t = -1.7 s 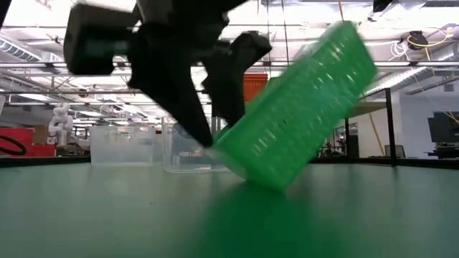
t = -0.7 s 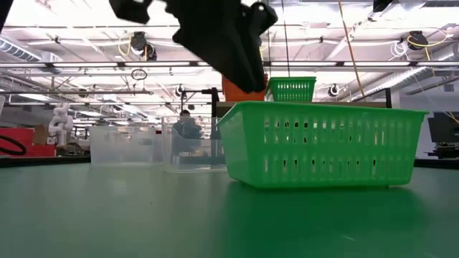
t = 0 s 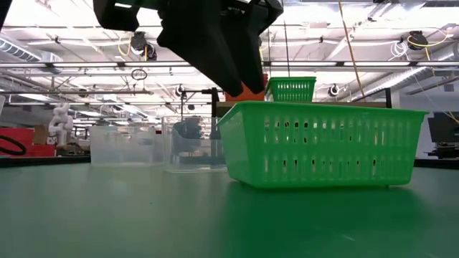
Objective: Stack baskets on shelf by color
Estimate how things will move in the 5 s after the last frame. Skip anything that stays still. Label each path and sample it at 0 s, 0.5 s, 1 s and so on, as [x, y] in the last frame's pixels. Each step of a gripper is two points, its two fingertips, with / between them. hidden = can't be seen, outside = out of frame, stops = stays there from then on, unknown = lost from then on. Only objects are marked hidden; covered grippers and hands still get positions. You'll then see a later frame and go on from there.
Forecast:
green plastic basket: [321, 144] [321, 144] [311, 116] [299, 82] [287, 47] [285, 49] [289, 53] [285, 58] [290, 81] [292, 86] [292, 86]
robot's left gripper: [258, 91]/[237, 94] [238, 125]/[212, 132] [259, 124]/[257, 125] [297, 37]/[297, 37] [287, 22]/[287, 22] [283, 44]/[284, 44] [286, 44]/[286, 44] [279, 57]/[280, 57] [272, 53]/[279, 52] outside [185, 51]/[191, 49]

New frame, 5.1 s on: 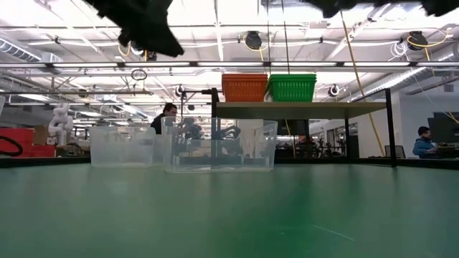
clear plastic bin: [219, 145] [219, 145] [206, 144] [193, 144] [185, 144] [182, 144] [176, 143] [176, 142] [191, 129] [236, 92] [294, 38]
robot's left gripper: [179, 56]/[185, 54] [172, 77]/[177, 76] [155, 56]/[161, 54] [153, 48]/[158, 44] [172, 104]/[168, 103] [172, 127]/[165, 126] [203, 87]/[195, 79] [183, 143]/[176, 142] [192, 123]/[191, 122] [257, 59]/[257, 59] outside
robot's right gripper: outside/[285, 0] [229, 103]/[228, 105] [239, 135]/[237, 137] [240, 59]/[239, 66] [296, 41]/[293, 47] [324, 25]/[320, 33] [333, 37]/[329, 43] [361, 45]/[358, 49] [375, 64]/[375, 65] [379, 63]/[379, 63] [424, 106]/[424, 106]

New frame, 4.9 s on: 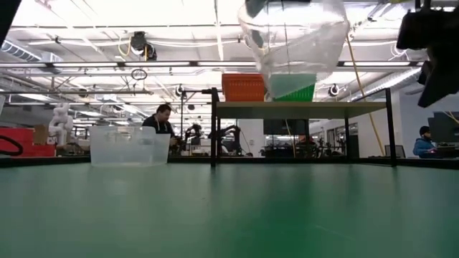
clear plastic bin: [294, 43] [296, 18] [299, 4] [301, 7] [326, 15] [331, 32] [328, 38] [331, 31] [318, 26] [294, 31] [271, 46]
robot's left gripper: outside outside outside outside outside [349, 5]/[349, 4] [344, 23]/[344, 23] [350, 20]/[350, 20] [341, 6]/[341, 6] [318, 36]/[318, 36] [298, 47]/[298, 47]
robot's right gripper: [421, 112]/[421, 112] [438, 51]/[438, 51] [447, 67]/[447, 67] [418, 92]/[418, 92] [400, 94]/[400, 94] [393, 93]/[393, 93] [393, 92]/[393, 92] [389, 93]/[389, 93] [380, 63]/[380, 63] outside outside

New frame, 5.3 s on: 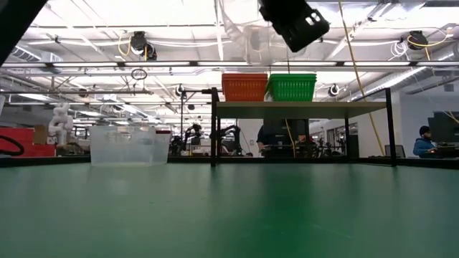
clear plastic bin: [264, 30] [271, 24] [273, 22] [298, 16] [333, 18] [340, 75] [337, 81] [343, 80] [343, 82] stops
robot's left gripper: [299, 36]/[299, 36] [305, 26]/[305, 27] [307, 23]/[307, 23] [314, 17]/[320, 24] outside outside outside [129, 18]/[145, 25] [121, 15]/[138, 20] [119, 15]/[137, 20] [122, 21]/[139, 26]
robot's right gripper: outside outside [291, 1]/[299, 3] [297, 23]/[297, 23] [332, 10]/[332, 10] [342, 70]/[342, 70] [341, 79]/[341, 79] [346, 82]/[346, 82] [348, 88]/[348, 88] [345, 89]/[350, 89] [327, 49]/[333, 51]

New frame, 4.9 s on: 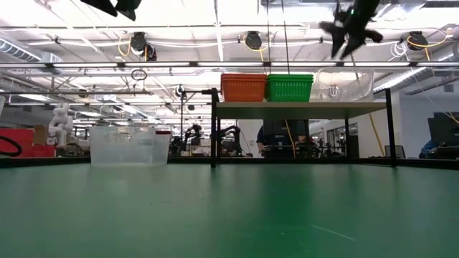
frosted translucent plastic bin: [129, 146] [127, 146] [125, 146] [123, 145] [123, 145] [123, 145] [128, 145] [136, 145] [136, 145] [136, 145] [235, 135]
robot's left gripper: [120, 18]/[137, 22] [158, 53]/[169, 55] [127, 125]/[129, 132] [143, 123]/[150, 121] [143, 100]/[144, 98] [122, 119]/[122, 122] [133, 131]/[138, 126] [158, 80]/[157, 77] [125, 112]/[119, 112] [123, 134]/[126, 133] [216, 34]/[216, 29]
robot's right gripper: [332, 62]/[340, 64] [303, 25]/[306, 29] [311, 29]/[314, 30] outside outside outside outside outside outside outside outside

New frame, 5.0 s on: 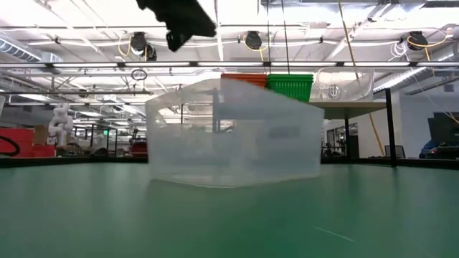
frosted translucent plastic bin: [235, 135] [239, 133] [244, 125] [281, 123] [283, 136] [281, 139] [318, 122] [331, 46] [325, 16] [328, 37] [330, 53]
robot's left gripper: [216, 34]/[216, 29] [204, 87]/[179, 81] [178, 117]/[163, 114] [261, 75]/[260, 73] [270, 77]/[267, 73] [224, 28]/[226, 17] [216, 19]/[225, 15] outside outside outside outside
robot's right gripper: outside outside outside [304, 18]/[293, 35] [284, 48]/[278, 62] [276, 99]/[276, 109] [317, 140]/[315, 143] outside outside [349, 32]/[349, 32] [349, 54]/[349, 54]

